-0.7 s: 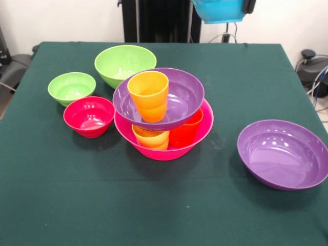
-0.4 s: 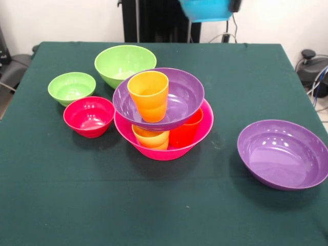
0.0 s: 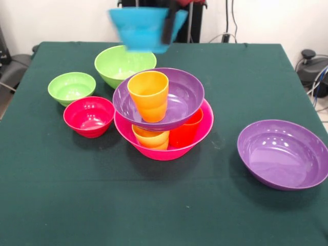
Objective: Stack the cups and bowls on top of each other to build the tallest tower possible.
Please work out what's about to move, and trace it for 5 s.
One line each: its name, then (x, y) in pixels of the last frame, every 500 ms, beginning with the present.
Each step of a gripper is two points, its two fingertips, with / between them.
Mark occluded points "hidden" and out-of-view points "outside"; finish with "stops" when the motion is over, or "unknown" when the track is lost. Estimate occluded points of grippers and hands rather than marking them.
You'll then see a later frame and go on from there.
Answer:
blue bowl: (148, 29) (121, 62) (130, 58) (125, 70) (117, 83) (116, 81) (121, 66) (126, 60) (129, 62) (133, 64) (138, 66)
gripper: (153, 51)/(153, 51) (127, 91)/(127, 91) (150, 79)/(150, 79) (145, 86)/(145, 86) (135, 112)/(135, 112) (136, 101)/(136, 101) (142, 82)/(142, 82) (145, 78)/(145, 78) (147, 81)/(147, 81) (149, 80)/(149, 80) (155, 82)/(155, 82)

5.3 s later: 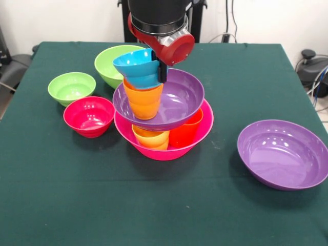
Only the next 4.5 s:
blue bowl: (141, 68) (142, 70) (141, 74) (137, 74) (134, 72) (132, 70) (130, 73) stops
orange cup: (143, 93) (145, 94) (144, 95) (142, 96) (138, 96) stops
gripper: (158, 84)/(158, 84) (159, 86)/(159, 86) (158, 91)/(158, 91) (154, 92)/(154, 92) (150, 90)/(150, 90) (147, 88)/(147, 88) (150, 96)/(141, 86) (158, 100)/(144, 86) (159, 99)/(145, 85) (164, 89)/(149, 75)

